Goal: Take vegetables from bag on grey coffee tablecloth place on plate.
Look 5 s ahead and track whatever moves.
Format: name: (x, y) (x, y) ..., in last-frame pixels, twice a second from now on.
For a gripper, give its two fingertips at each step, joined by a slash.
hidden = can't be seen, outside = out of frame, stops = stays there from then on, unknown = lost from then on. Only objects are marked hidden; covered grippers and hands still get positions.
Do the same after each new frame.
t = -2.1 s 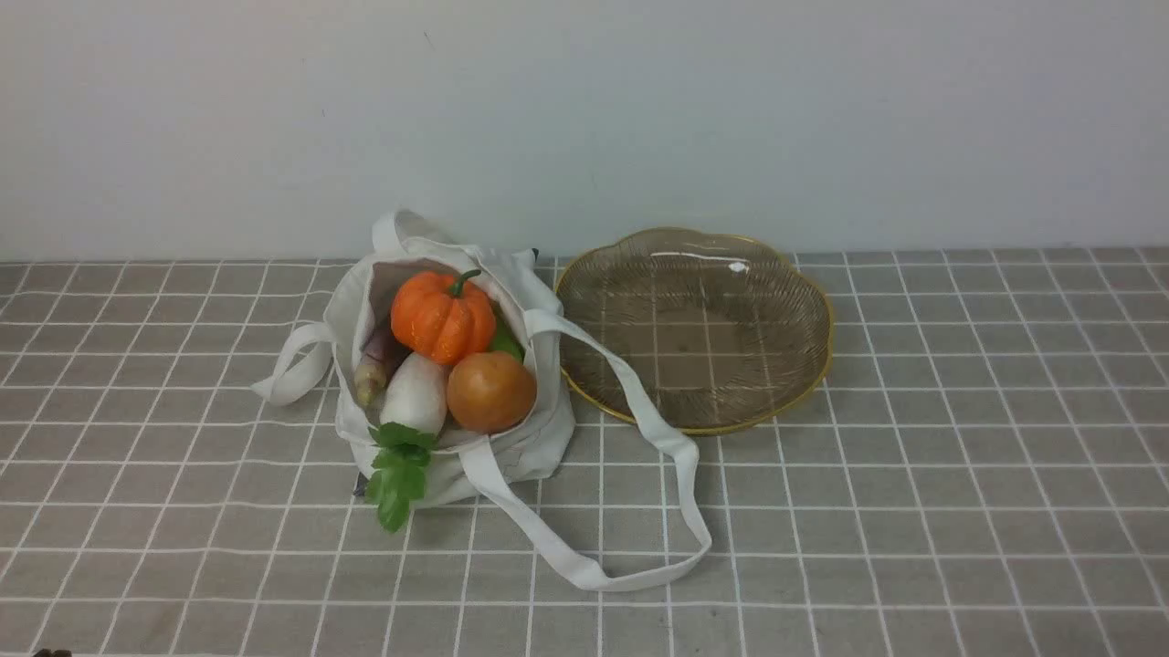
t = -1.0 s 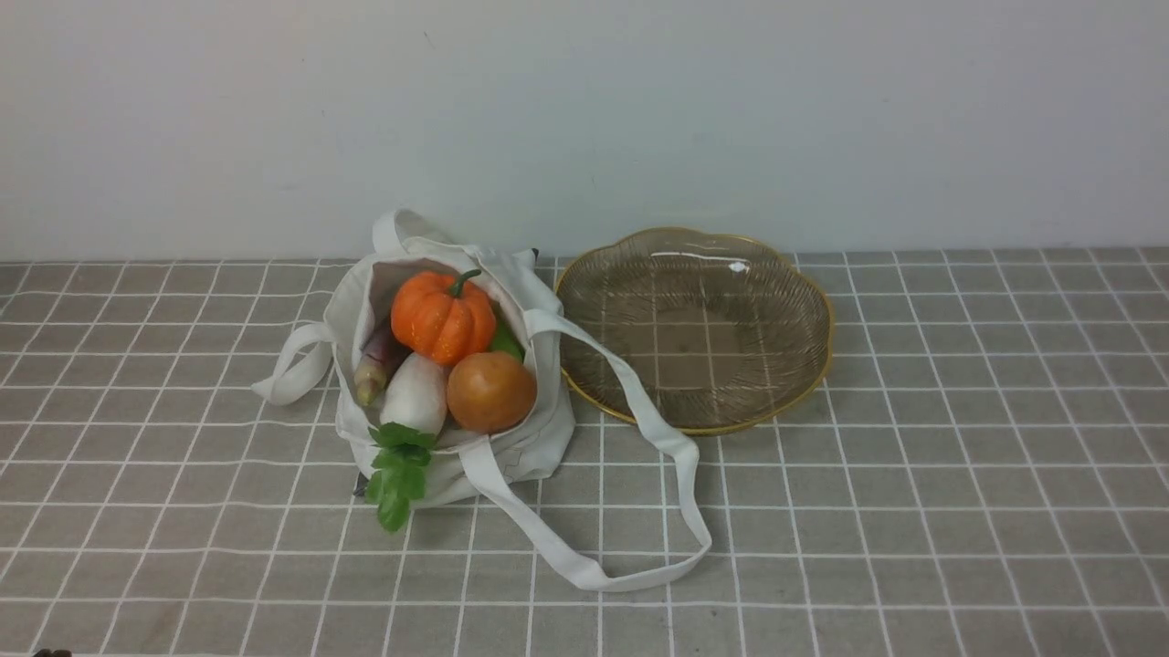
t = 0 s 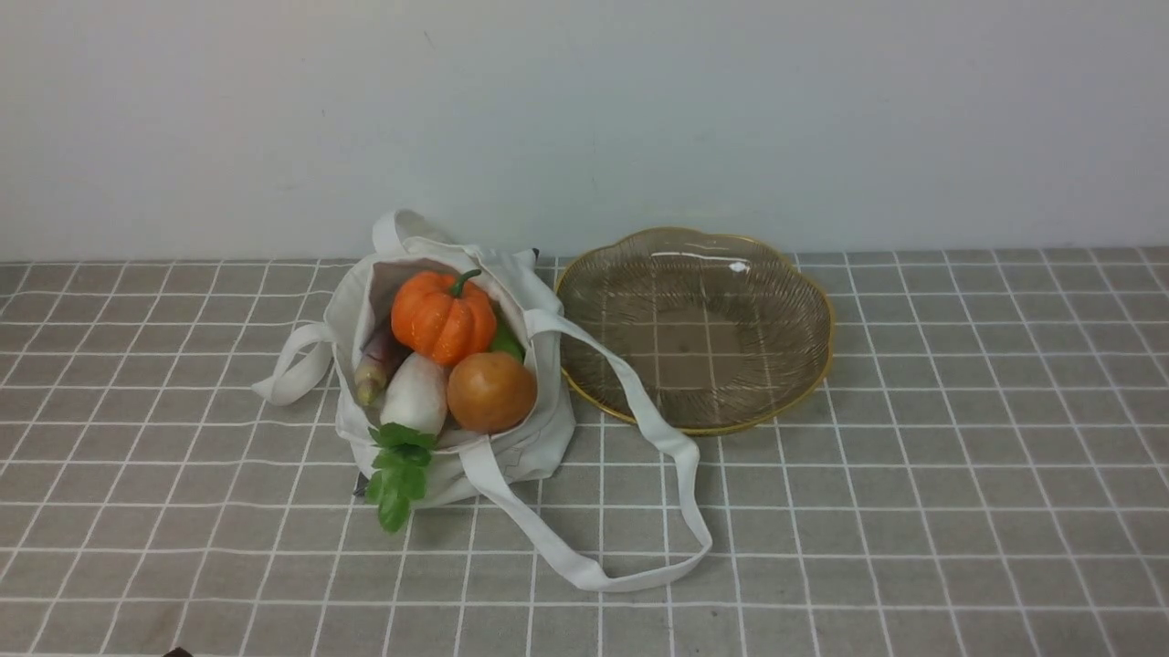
small orange pumpkin: (442, 318) (442, 318) (442, 318) (442, 318) (442, 318) (440, 321) (396, 305) (465, 233) (685, 248) (693, 258) (693, 297)
robot's left gripper: outside (185, 600)/(185, 600) (248, 497)/(248, 497) (363, 356)/(364, 356) (398, 283)/(459, 300) (394, 308)/(473, 336) (359, 296)/(434, 324) (411, 225)/(500, 239) (638, 236)/(711, 249) (658, 278)/(726, 266) (656, 280)/(733, 274)

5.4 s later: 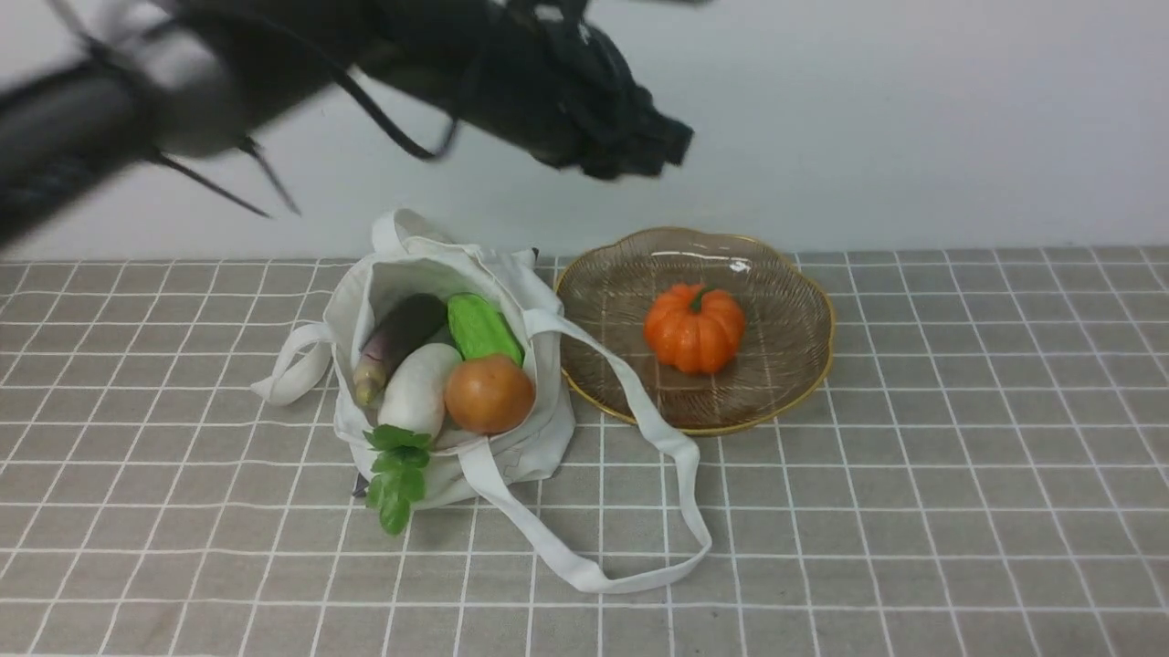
robot's left gripper: (649, 159)/(666, 163) (340, 69)/(340, 69) (82, 599)/(82, 599) (193, 634)/(193, 634) outside outside outside stops

